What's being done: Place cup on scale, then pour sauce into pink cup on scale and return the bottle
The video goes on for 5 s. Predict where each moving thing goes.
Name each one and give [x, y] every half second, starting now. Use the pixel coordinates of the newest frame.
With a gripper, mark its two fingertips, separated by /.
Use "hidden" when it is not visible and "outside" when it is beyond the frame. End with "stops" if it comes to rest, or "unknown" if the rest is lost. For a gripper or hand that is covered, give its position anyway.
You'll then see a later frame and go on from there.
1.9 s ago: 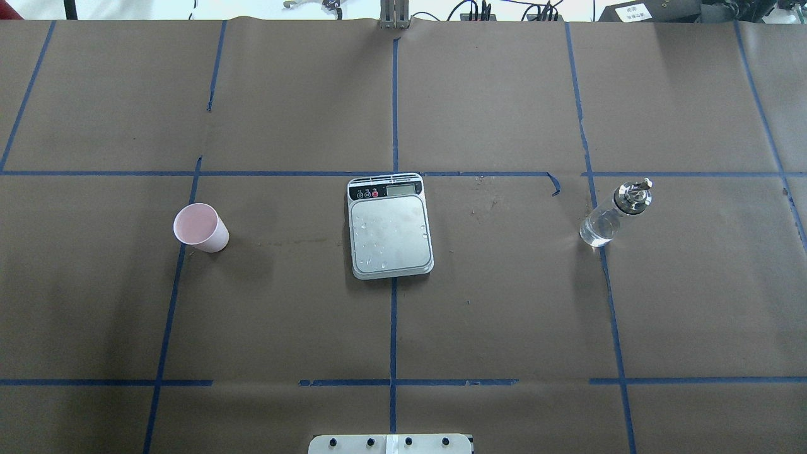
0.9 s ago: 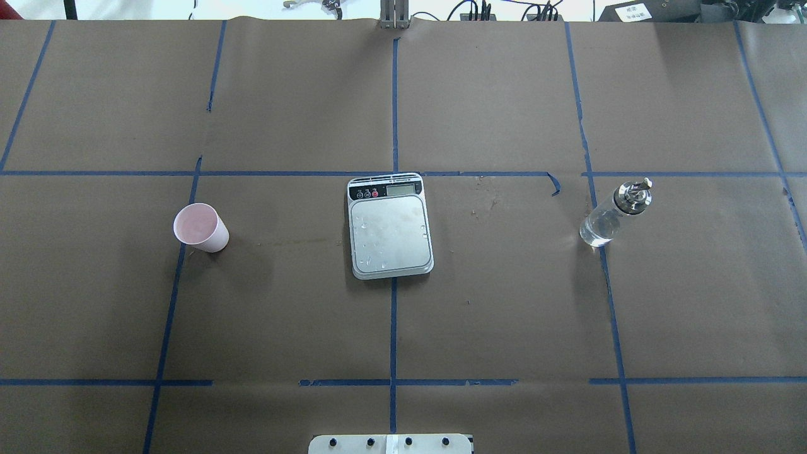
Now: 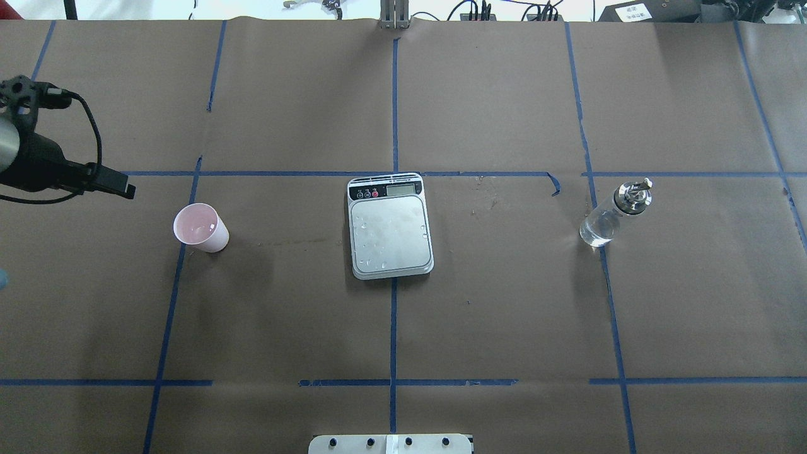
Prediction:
pink cup: [202, 228] [202, 228] [202, 228] [202, 228] [203, 226] [233, 221] [309, 214] [379, 208] [393, 224] stops
robot's left gripper: [88, 190]/[134, 194] [133, 220]/[180, 221] [149, 218]/[195, 219] [159, 226]/[196, 226] [180, 228]/[183, 228] [199, 210]/[201, 210] [274, 188]/[275, 188] [358, 210]/[359, 210] [371, 225]/[372, 225] [370, 230]/[373, 229] [346, 216]/[387, 206]

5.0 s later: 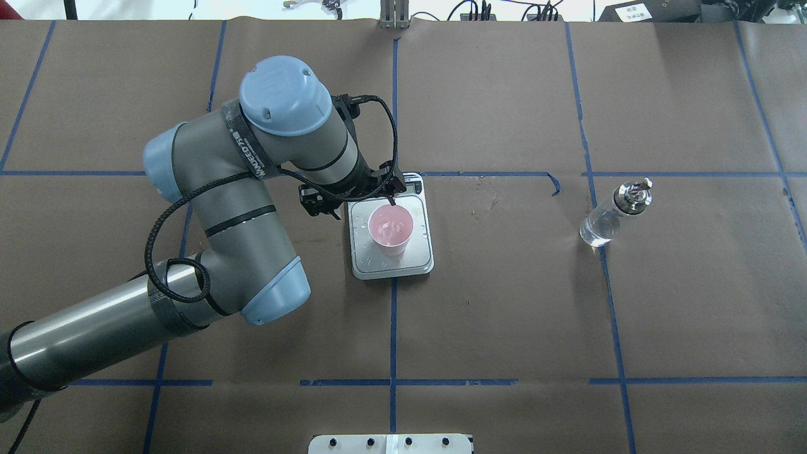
clear glass bottle with metal spout: [614, 214] [614, 214] [614, 214] [614, 214] [614, 214] [614, 214] [614, 214] [614, 214] [615, 216] [608, 198] [593, 180]
robot's left gripper: [344, 213]/[388, 203] [301, 175]/[355, 161] [221, 122]/[276, 112] [107, 87]/[162, 90] [43, 80]/[97, 93] [34, 84]/[89, 98] [17, 83]/[69, 101] [7, 80]/[60, 100] stops
robot's right gripper: outside outside outside [692, 204]/[751, 216] [630, 228]/[687, 237] [596, 206]/[651, 212] [599, 208]/[654, 212] [595, 210]/[646, 214] [591, 210]/[640, 213] [590, 196]/[626, 195] [571, 180]/[610, 171]

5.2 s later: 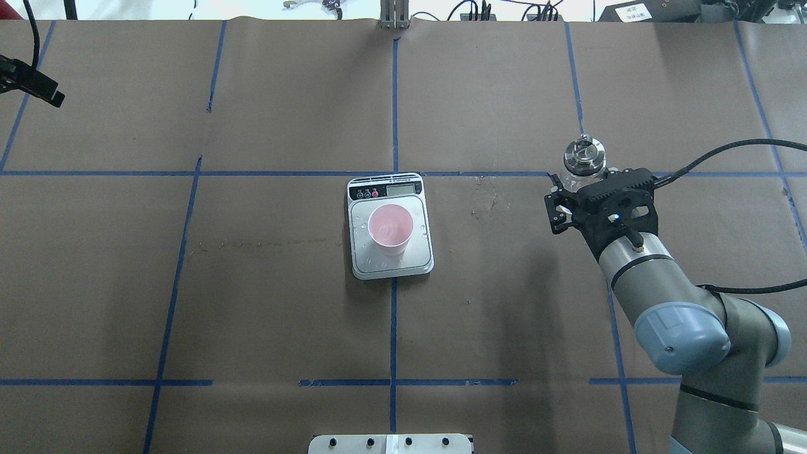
clear glass bottle with metal spout: [577, 174] [542, 156] [522, 153] [510, 153] [495, 145] [489, 141] [484, 151] [489, 160] [489, 167] [489, 176] [485, 179]
robot's left gripper: [5, 82]/[58, 101] outside outside outside outside outside outside outside outside outside outside
robot's right gripper: [555, 176]/[593, 163] [515, 158]/[550, 135] [510, 156]/[533, 131] [504, 155]/[514, 131] [494, 149]/[491, 126] [493, 142]/[480, 121] [486, 154]/[471, 135] [492, 163]/[478, 145] [486, 170]/[483, 149] [482, 178]/[487, 156] [472, 185]/[490, 161]

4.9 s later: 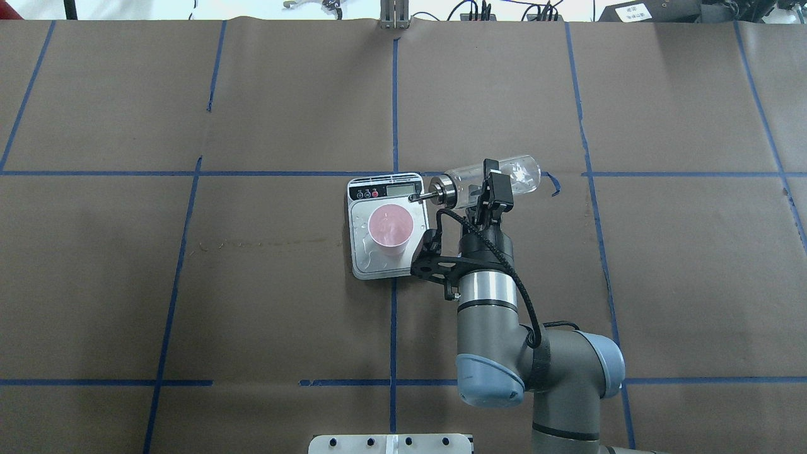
clear glass bottle with metal spout: [485, 182] [484, 172] [550, 169] [601, 176] [613, 188] [618, 193] [619, 198] [615, 201] stops
robot's right gripper: [475, 184]/[489, 161] [467, 175]/[499, 154] [524, 170]/[565, 160] [577, 170]/[617, 171] [596, 180]/[632, 184] [603, 184]/[637, 189] [599, 186]/[633, 191] [598, 189]/[632, 193] [589, 194]/[636, 198] [579, 210]/[626, 213] [602, 231]/[656, 229]

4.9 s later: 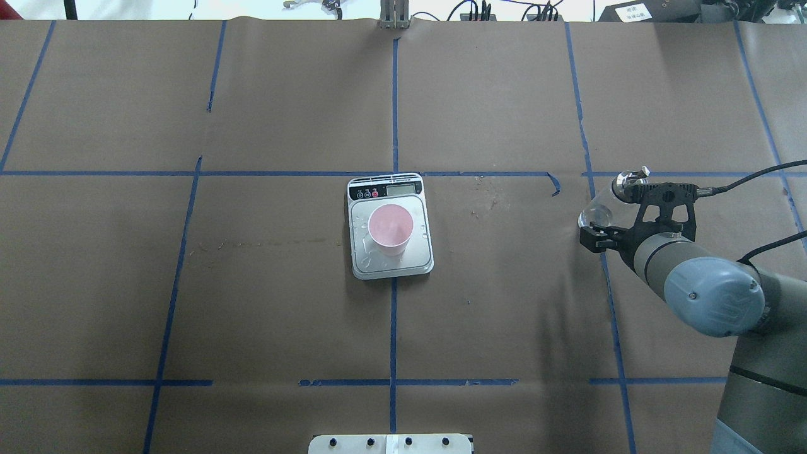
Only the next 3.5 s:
robot's right gripper: [594, 226]/[646, 225] [642, 235]/[702, 227] [745, 209]/[804, 194] outside outside outside outside outside

